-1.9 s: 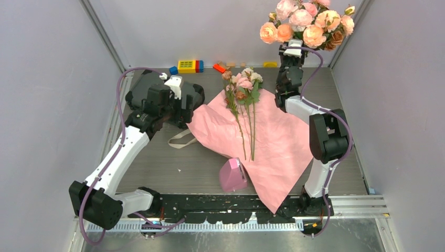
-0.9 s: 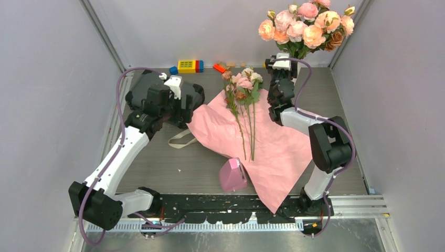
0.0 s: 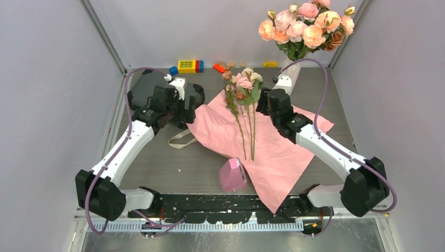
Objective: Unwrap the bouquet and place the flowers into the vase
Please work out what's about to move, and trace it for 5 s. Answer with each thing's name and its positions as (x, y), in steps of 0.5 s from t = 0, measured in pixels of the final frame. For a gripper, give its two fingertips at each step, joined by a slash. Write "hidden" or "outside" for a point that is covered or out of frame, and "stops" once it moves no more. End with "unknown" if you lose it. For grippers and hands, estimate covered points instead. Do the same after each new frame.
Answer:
white flower stem: (253, 110) (253, 110) (253, 110) (254, 110) (257, 110) (259, 110) (262, 109) (265, 106) (266, 101) (251, 97) (229, 101)
pink flower stem: (248, 113) (248, 113) (248, 113) (248, 113) (249, 113) (250, 114) (253, 114) (255, 115) (259, 116) stops
robot's left gripper: (175, 112)/(195, 116) (177, 113)/(196, 117) (177, 113)/(196, 116) (176, 113)/(195, 116) (175, 112)/(194, 115) (174, 111)/(194, 114) (174, 111)/(193, 114) (173, 110)/(193, 113) (173, 110)/(193, 113) (173, 109)/(193, 112) (197, 91)/(210, 89)
robot's right gripper: (260, 101)/(271, 102) (258, 111)/(266, 113) (253, 104)/(258, 105) (252, 105)/(257, 106) (257, 106)/(261, 107) (261, 106)/(262, 107) (262, 104)/(263, 104) (266, 99)/(267, 99) (268, 92)/(269, 92) (260, 88)/(261, 88) (230, 97)/(232, 97)

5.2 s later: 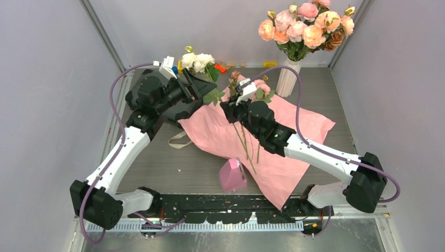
white flower stem: (222, 105) (220, 104) (222, 119) (224, 118) (221, 119) (219, 120) (222, 119) (216, 118) (248, 83) (270, 56) (277, 44)
robot's left gripper: (205, 88)/(215, 84) (213, 87)/(213, 86) (213, 91)/(213, 91) (214, 90)/(214, 90) (213, 90)/(213, 90) (212, 90)/(212, 90) (212, 90)/(212, 90) (210, 92)/(214, 93) (188, 104)/(204, 106) (163, 114)/(183, 114) (159, 116)/(180, 117)
robot's right gripper: (222, 102)/(223, 102) (220, 105)/(221, 104) (219, 101)/(230, 96) (218, 91)/(224, 90) (217, 95)/(222, 98) (213, 98)/(217, 102) (211, 97)/(212, 100) (213, 101)/(213, 101) (243, 81)/(244, 81) (270, 47)/(270, 47) (276, 21)/(276, 21)

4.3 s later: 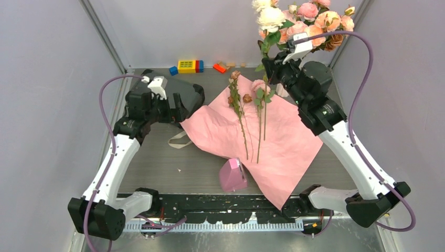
white flower stem: (268, 61) (275, 49) (281, 37) (287, 29) (289, 28) (289, 29) (289, 30) (290, 31) (291, 33) (293, 37) (293, 38)
robot's left gripper: (170, 112)/(189, 112) (160, 115)/(180, 115) (159, 116)/(179, 117) stops
robot's right gripper: (264, 59)/(265, 59) (270, 33)/(270, 33) (286, 3)/(287, 3) (286, 1)/(286, 1) outside (290, 2)/(291, 2) (289, 3)/(289, 3) (292, 4)/(293, 4) (293, 9)/(293, 8) (293, 16)/(294, 16) (292, 23)/(293, 23)

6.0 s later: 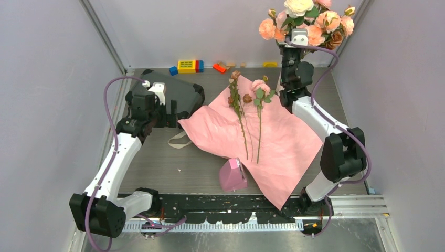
robot's right gripper: (294, 25)/(295, 25) (297, 21)/(297, 21) (297, 29)/(297, 29) (298, 29)/(298, 29) (297, 36)/(297, 36) (296, 43)/(296, 43) (294, 46)/(297, 46) (288, 54)/(300, 55) (286, 60)/(304, 61) (300, 65)/(321, 68) (283, 85)/(302, 89)

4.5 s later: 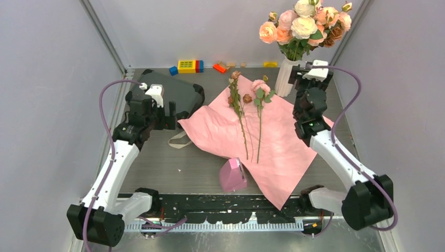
pink flower stem: (261, 117) (261, 117) (261, 117) (261, 117) (261, 117) (261, 117) (261, 117) (261, 117) (261, 115) (259, 100) (264, 83)
robot's right gripper: (301, 66)/(321, 69) (281, 87)/(300, 91) (263, 110)/(276, 115) (257, 108)/(268, 110) (255, 107)/(263, 107) (257, 107)/(266, 107) (258, 107)/(265, 107) (261, 108)/(262, 108) (261, 107)/(261, 107) (256, 96)/(256, 96) (264, 77)/(264, 77)

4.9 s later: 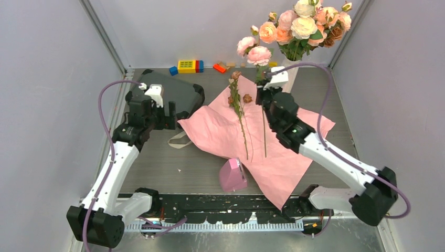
white flower stem: (298, 45) (298, 45) (298, 45) (298, 45) (298, 45) (298, 45) (298, 45) (299, 44) (301, 43) (320, 38) (333, 36)
pink flower stem: (258, 87) (289, 64) (314, 42) (296, 35) (278, 27) (275, 28) (274, 29) (277, 31) (279, 34) (280, 38) (281, 38)
white ribbed vase: (287, 77) (287, 77) (287, 77) (287, 77) (287, 77) (287, 77) (287, 77) (287, 77) (288, 77) (295, 71) (300, 68)
peach and pink rose bunch: (305, 30) (305, 30) (305, 30) (305, 30) (305, 30) (305, 30) (305, 30) (306, 29) (308, 28) (329, 22) (344, 19)
robot's right gripper: (259, 81)/(260, 81) (295, 60)/(295, 60) (319, 31)/(319, 31) (302, 3)/(303, 3) (274, 1)/(274, 1) (271, 0)/(271, 0) (271, 2)/(272, 1) (277, 1)/(278, 1) (281, 4)/(282, 4) (280, 11)/(281, 11) (280, 13)/(280, 13)

